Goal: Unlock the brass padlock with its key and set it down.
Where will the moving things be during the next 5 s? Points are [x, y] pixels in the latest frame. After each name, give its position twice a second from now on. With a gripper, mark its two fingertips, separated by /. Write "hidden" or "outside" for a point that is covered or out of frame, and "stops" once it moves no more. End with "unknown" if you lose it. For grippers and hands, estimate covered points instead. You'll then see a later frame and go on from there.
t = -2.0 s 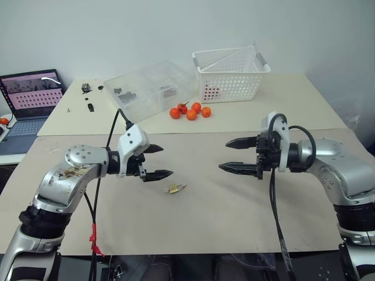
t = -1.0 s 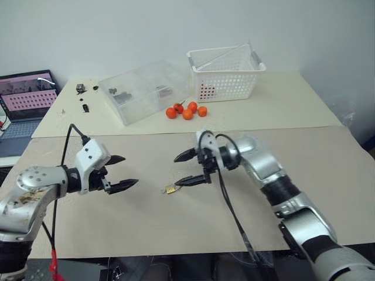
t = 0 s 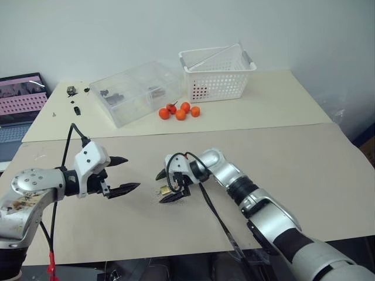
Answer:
brass padlock: [166, 189] [166, 189] [166, 189] [166, 189] [191, 177] [207, 173] [214, 167] [205, 162] [206, 162] [203, 160] [202, 160]
small silver key: [158, 193] [158, 192] [158, 191] [158, 191] [181, 179] [197, 174] [204, 167] [195, 162] [195, 161] [193, 160] [192, 159]
left gripper: [128, 160]/[141, 184] [128, 160]/[140, 184] [128, 160]/[139, 184] [127, 160]/[139, 184] [139, 158]/[150, 180] [159, 172]/[167, 186] [174, 177]/[179, 184] [179, 169]/[184, 173] [178, 160]/[183, 166] [184, 156]/[189, 160] [187, 154]/[192, 159]
right gripper: [155, 180]/[159, 202] [156, 181]/[159, 199] [158, 183]/[161, 197] [161, 186]/[163, 194] [185, 174]/[186, 183] [202, 169]/[203, 179] [210, 162]/[210, 172] [200, 156]/[200, 167] [201, 156]/[200, 167] [199, 155]/[198, 166] [197, 154]/[197, 166]

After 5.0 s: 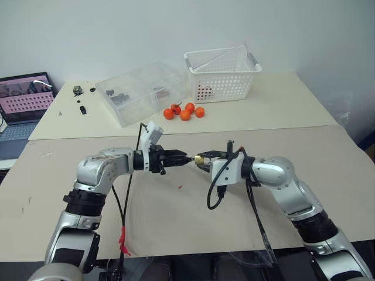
brass padlock: [202, 160] [202, 160] [204, 159] [210, 147] [211, 145] [206, 150] [201, 155] stops
small silver key: [192, 159] [192, 159] [193, 158] [200, 146] [201, 144] [196, 149] [191, 154] stops
left gripper: [187, 154]/[192, 159] [192, 157]/[195, 159] [194, 157]/[196, 159] [201, 145]/[202, 146] [203, 143]/[204, 145] [201, 148]/[203, 151] [199, 154]/[202, 157] stops
right gripper: [197, 154]/[197, 166] [197, 154]/[197, 165] [199, 153]/[199, 164] [206, 141]/[205, 152] [208, 139]/[206, 150] [202, 144]/[201, 156] [196, 149]/[197, 161] [197, 147]/[198, 159] [200, 146]/[199, 165] [203, 146]/[201, 171] [208, 148]/[205, 168]

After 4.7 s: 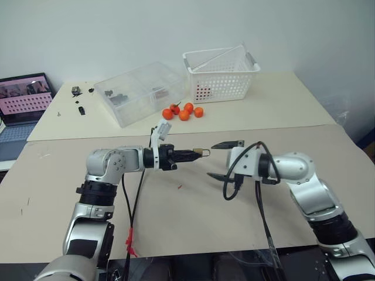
brass padlock: [201, 152] [200, 152] [200, 151] [199, 151] [198, 151] [197, 151] [196, 152] [194, 160] [192, 177] [190, 187] [188, 187]
small silver key: [190, 153] [190, 153] [190, 152] [189, 152] [189, 152] [188, 152] [187, 153] [185, 161] [184, 177] [182, 187] [179, 187]
left gripper: [199, 153]/[202, 156] [198, 152]/[202, 155] [198, 152]/[201, 155] [197, 152]/[201, 155] [197, 152]/[200, 155] [197, 152]/[200, 155] [195, 153]/[199, 156] [193, 162]/[196, 164] [190, 179]/[193, 182] [187, 188]/[191, 193] [183, 187]/[192, 196]
right gripper: [210, 148]/[207, 173] [207, 148]/[204, 165] [203, 148]/[202, 157] [202, 149]/[202, 152] [210, 150]/[209, 152] [217, 151]/[216, 153] [217, 150]/[215, 160] [212, 149]/[209, 174] [213, 150]/[210, 178] [213, 148]/[210, 176] [213, 146]/[210, 175]

